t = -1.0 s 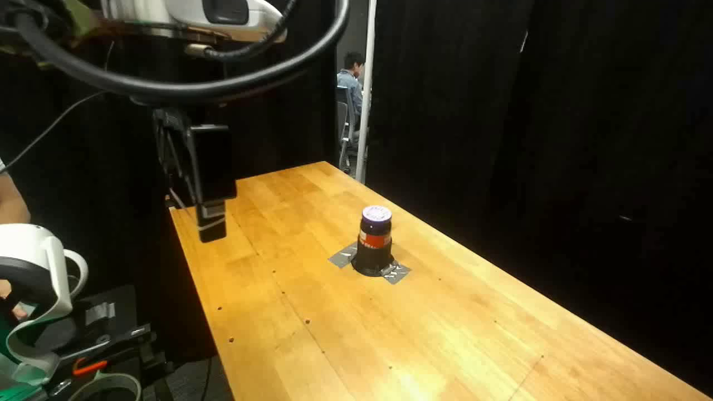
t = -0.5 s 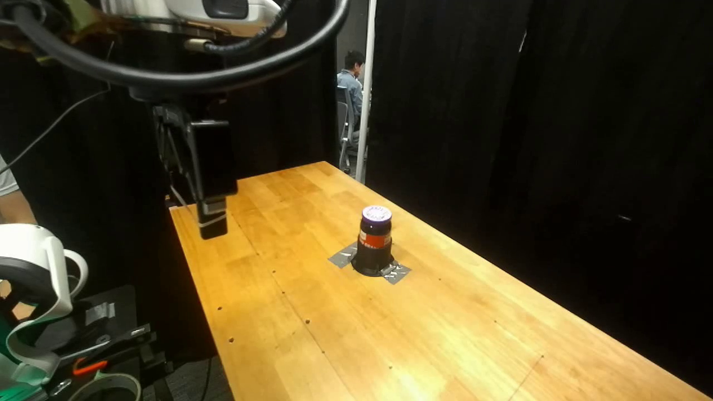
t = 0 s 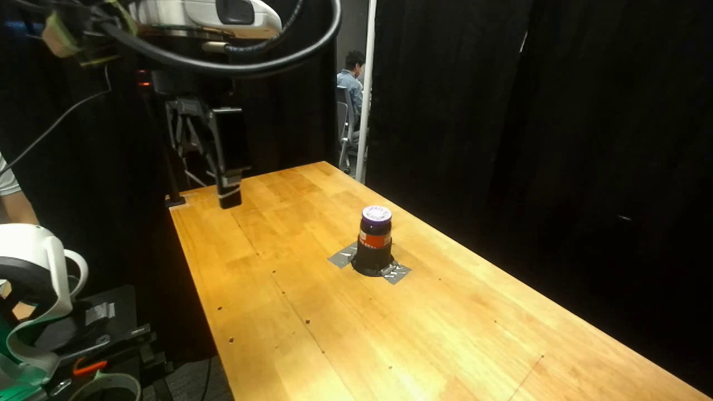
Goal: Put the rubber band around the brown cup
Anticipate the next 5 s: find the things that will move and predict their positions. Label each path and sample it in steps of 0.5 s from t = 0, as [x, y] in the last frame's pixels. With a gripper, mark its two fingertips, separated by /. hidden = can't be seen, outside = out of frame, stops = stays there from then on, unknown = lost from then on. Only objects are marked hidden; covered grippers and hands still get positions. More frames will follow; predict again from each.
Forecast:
rubber band: [215, 185] [267, 157] [320, 165] [346, 180] [368, 196] [388, 212] [383, 216] [377, 220] [371, 226] stops
gripper: [233, 205]/[203, 187] [284, 168]/[253, 161] [337, 175]/[309, 166] [380, 198]/[353, 186] [401, 213]/[374, 200] [403, 227]/[377, 212] [393, 237]/[369, 220] [388, 236]/[364, 217] [377, 249]/[354, 226] [369, 248]/[355, 234] [366, 234]/[365, 234]

